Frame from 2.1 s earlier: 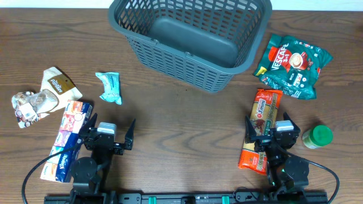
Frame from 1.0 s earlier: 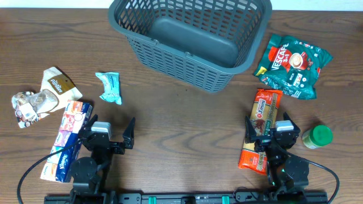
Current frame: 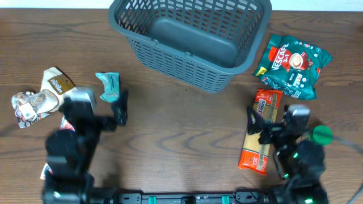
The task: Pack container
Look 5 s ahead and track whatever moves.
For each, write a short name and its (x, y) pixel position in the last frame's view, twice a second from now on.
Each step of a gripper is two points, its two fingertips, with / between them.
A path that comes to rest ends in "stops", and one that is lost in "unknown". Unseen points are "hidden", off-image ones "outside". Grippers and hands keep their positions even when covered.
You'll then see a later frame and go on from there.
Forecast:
left gripper: (78, 91)/(126, 90) (108, 55)/(119, 55) (119, 37)/(123, 41) (126, 19)/(129, 32) (132, 16)/(134, 32) (137, 20)/(138, 36) (140, 24)/(141, 39) (140, 28)/(140, 42) (141, 32)/(141, 46) (147, 36)/(145, 49) (154, 39)/(150, 53)
right gripper: (248, 107)/(287, 105) (257, 75)/(268, 88) (260, 51)/(266, 68) (249, 50)/(255, 67) (229, 56)/(236, 74) (216, 57)/(222, 76) (215, 62)/(222, 82) (209, 67)/(216, 86) (211, 63)/(218, 82) (216, 60)/(223, 80) (223, 57)/(229, 77)

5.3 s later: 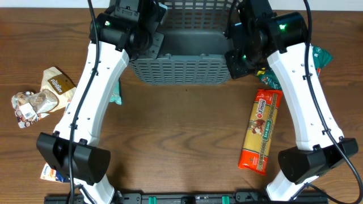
green Nescafe coffee bag: (293, 66) (293, 66) (293, 66) (293, 66) (293, 66) (294, 64) (306, 50) (318, 36) (312, 16) (205, 8) (195, 31)
left gripper: (158, 41)/(153, 56) (159, 39)/(153, 58) (105, 39)/(108, 64) (74, 34)/(83, 62) (78, 38)/(85, 67) (83, 38)/(90, 68) (87, 39)/(92, 69) (90, 40)/(95, 70) (92, 41)/(98, 71) stops
right gripper: (227, 55)/(233, 76) (224, 67)/(229, 87) (303, 56)/(300, 75) (348, 46)/(346, 57) (317, 55)/(314, 65) (303, 62)/(302, 70) (315, 47)/(314, 56) (326, 31)/(327, 42) (324, 11)/(327, 25) (226, 3)/(233, 14) (204, 31)/(210, 40)

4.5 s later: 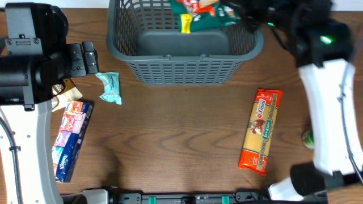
green Nescafe coffee bag: (205, 8) (195, 31) (197, 41) stops
orange spaghetti packet: (260, 131) (260, 131) (260, 131) (260, 131) (260, 131) (260, 131) (259, 129) (257, 128) (255, 125) (290, 42) (282, 10)
left gripper: (92, 42)/(98, 72) (92, 42)/(98, 73) (92, 42)/(98, 73) (92, 42)/(98, 73) (93, 45)/(98, 74) (64, 54)/(74, 83) (60, 56)/(72, 83) (57, 58)/(69, 84) (54, 60)/(67, 84) stops
right gripper: (226, 3)/(233, 14) (204, 31)/(210, 40) (198, 41)/(206, 50) (268, 5)/(276, 16) (306, 44)/(301, 60) (281, 82)/(274, 97) (274, 89)/(269, 102) (267, 95)/(264, 106) (261, 99)/(260, 108) (296, 15)/(293, 27) (262, 2)/(267, 12)

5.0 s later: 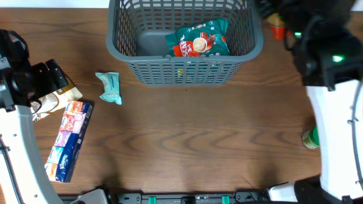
orange spaghetti packet: (282, 10) (244, 28) (207, 45) (177, 61) (177, 66) stops
right gripper: (262, 2)/(267, 12) (228, 20)/(233, 28) (194, 37)/(199, 44) (174, 41)/(180, 47) (226, 3)/(229, 13) (315, 23)/(304, 41) (324, 73)/(314, 92) (320, 94)/(321, 119) (317, 115)/(328, 146) (315, 120)/(326, 152) (312, 118)/(324, 151)

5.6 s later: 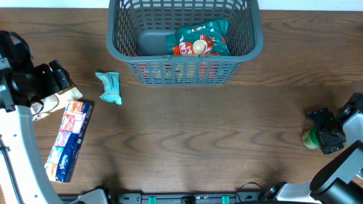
green-lidded jar: (317, 137) (317, 137) (318, 137) (318, 137) (318, 137) (317, 137) (317, 112) (304, 68) (269, 6) (225, 25) (181, 44)
right gripper: (309, 115)/(321, 150) (307, 120)/(318, 149) (306, 125)/(315, 149) (305, 125)/(314, 149) (305, 125)/(314, 149) (305, 126)/(314, 150) (305, 105)/(315, 124) (291, 67)/(301, 83) (256, 12)/(267, 29) (216, 27)/(225, 41) (176, 41)/(183, 53)

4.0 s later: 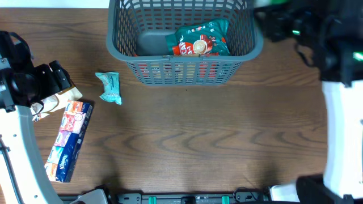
green-lidded jar: (269, 6) (225, 25) (181, 44) (162, 43) (147, 41) stops
left gripper: (57, 61)/(70, 85) (58, 61)/(71, 86) (58, 62)/(71, 86) (58, 62)/(72, 87) (65, 61)/(77, 86) (94, 52)/(101, 76) (112, 59)/(115, 78) (121, 63)/(123, 81) (123, 62)/(124, 79) (126, 70)/(127, 87) (118, 80)/(119, 90)
right gripper: (256, 12)/(267, 29) (216, 27)/(225, 41) (176, 41)/(183, 53) (251, 20)/(252, 33) (305, 11)/(300, 25) (272, 47)/(265, 62) (255, 60)/(249, 76) (261, 62)/(255, 78) (297, 66)/(288, 80) stops

